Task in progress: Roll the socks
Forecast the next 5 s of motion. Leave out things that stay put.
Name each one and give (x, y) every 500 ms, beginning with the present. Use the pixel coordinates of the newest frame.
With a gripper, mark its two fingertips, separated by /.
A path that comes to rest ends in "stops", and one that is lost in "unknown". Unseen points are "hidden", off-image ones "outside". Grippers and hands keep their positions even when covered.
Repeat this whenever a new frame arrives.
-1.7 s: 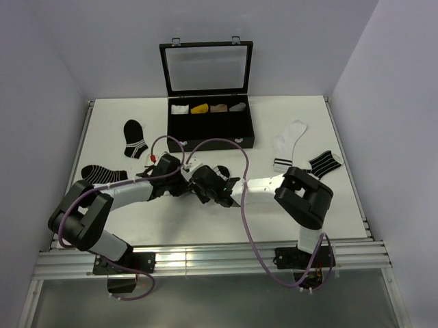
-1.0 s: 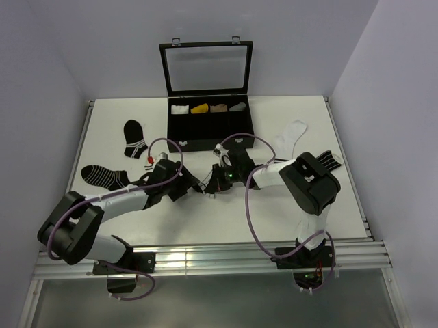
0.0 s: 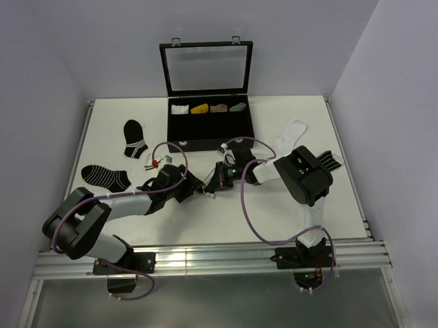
robot's left gripper: (192, 192)/(203, 183) (196, 189)/(201, 184) (199, 186)/(199, 186) (198, 186)/(198, 186) (198, 186)/(198, 186) (197, 185)/(197, 185) (189, 191)/(200, 181) (190, 189)/(201, 178) (196, 185)/(206, 176) (203, 181)/(211, 174) (210, 178)/(210, 178)
robot's right gripper: (206, 190)/(206, 190) (206, 190)/(206, 190) (207, 187)/(209, 187) (205, 188)/(210, 186) (204, 195)/(208, 191) (203, 191)/(206, 189) (205, 187)/(205, 187) (211, 186)/(211, 186) (212, 186)/(212, 186) stops

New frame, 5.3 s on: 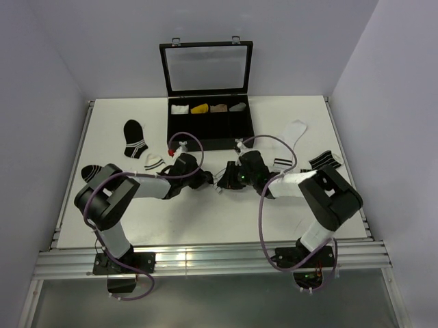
robot's left gripper: (210, 178)/(210, 178) (202, 181)/(202, 181) (201, 182)/(201, 182) (202, 183)/(202, 183) (202, 183)/(202, 183) (202, 183)/(202, 183) (192, 187)/(205, 179) (192, 187)/(206, 178) (197, 183)/(209, 176) (207, 180)/(212, 177) (210, 179)/(211, 178)
robot's right gripper: (217, 184)/(221, 184) (213, 187)/(218, 185) (220, 174)/(225, 173) (217, 173)/(221, 172) (208, 189)/(214, 185) (210, 192)/(213, 191) (216, 188)/(216, 188) (217, 187)/(217, 187) (218, 187)/(218, 187) (218, 187)/(218, 187) (220, 183)/(226, 182)

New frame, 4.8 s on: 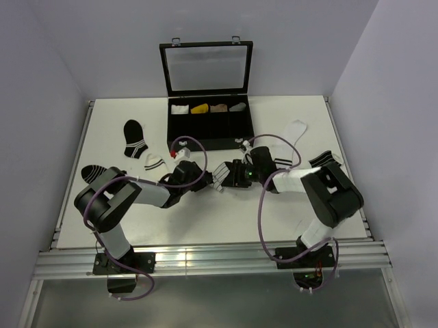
robot's left gripper: (210, 179)/(211, 178) (210, 179)/(211, 178) (209, 180)/(211, 179) (209, 181)/(210, 180) (199, 184)/(212, 176) (196, 184)/(209, 177) (204, 181)/(213, 176) (211, 178)/(212, 178) stops
robot's right gripper: (221, 184)/(226, 184) (214, 187)/(221, 183) (214, 187)/(221, 183) (213, 187)/(217, 185) (214, 184)/(214, 184) (217, 186)/(217, 186) (217, 187)/(217, 187) (218, 184)/(221, 185) (213, 183)/(219, 180) (214, 193)/(221, 189) (215, 192)/(222, 188)

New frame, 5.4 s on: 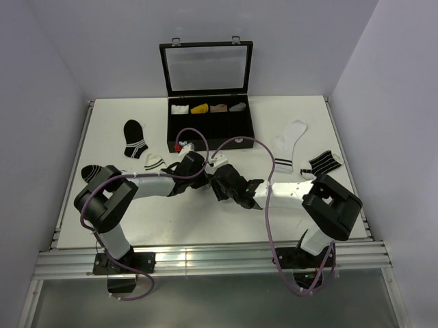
robot's left gripper: (209, 180)/(210, 179) (209, 180)/(210, 179) (199, 184)/(208, 178) (195, 185)/(208, 177) (197, 183)/(208, 177) (202, 182)/(213, 176) (207, 178)/(215, 174) (206, 179)/(217, 173) (209, 176)/(214, 173) (211, 175)/(211, 175) (211, 176)/(211, 176)
robot's right gripper: (215, 190)/(222, 185) (213, 190)/(219, 186) (213, 190)/(213, 190) (217, 187)/(217, 187) (220, 186)/(220, 186) (219, 186)/(219, 186) (219, 186)/(219, 186) (219, 185)/(219, 185) (219, 186)/(219, 186) (217, 183)/(221, 183) (215, 184)/(223, 180)

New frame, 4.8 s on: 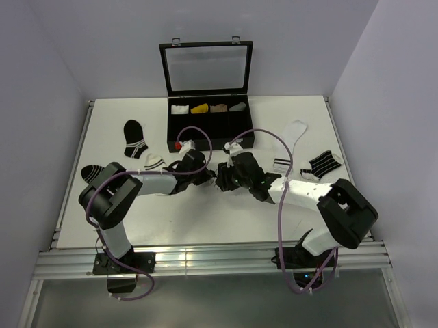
white sock with thin black stripes and black toe: (220, 178) (218, 180) (216, 180) stops
robot's left gripper: (211, 175)/(211, 175) (210, 177)/(210, 177) (210, 176)/(210, 176) (202, 178)/(205, 176) (187, 186)/(202, 178) (192, 187)/(205, 180) (203, 181)/(205, 179) (206, 179)/(206, 179) (207, 179)/(207, 179) (208, 179)/(208, 179) (201, 181)/(209, 178)
robot's right gripper: (216, 182)/(223, 179) (212, 187)/(220, 182) (211, 188)/(218, 183) (212, 184)/(212, 184) (211, 189)/(211, 189) (211, 189)/(211, 189) (212, 188)/(212, 188) (215, 179)/(220, 178) (213, 189)/(220, 184) (210, 191)/(216, 185) (213, 188)/(213, 188)

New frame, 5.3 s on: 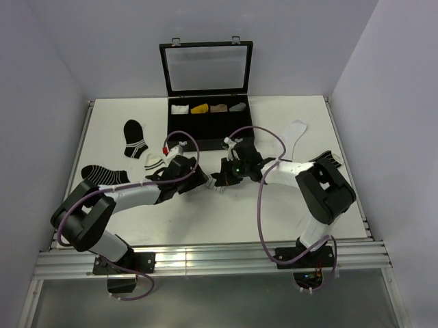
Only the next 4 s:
robot's left gripper: (192, 184)/(207, 177) (194, 184)/(208, 177) (204, 181)/(210, 177) (209, 177)/(209, 177) (209, 177)/(210, 177) (209, 178)/(210, 178) (204, 177)/(205, 177) (202, 177)/(203, 176) (206, 179)/(207, 178)
robot's right gripper: (217, 184)/(217, 184) (218, 185)/(218, 185) (218, 184)/(218, 184) (219, 176)/(225, 175) (213, 181)/(220, 177) (211, 186)/(219, 181) (207, 185)/(215, 179) (205, 184)/(214, 178) (215, 189)/(225, 182)

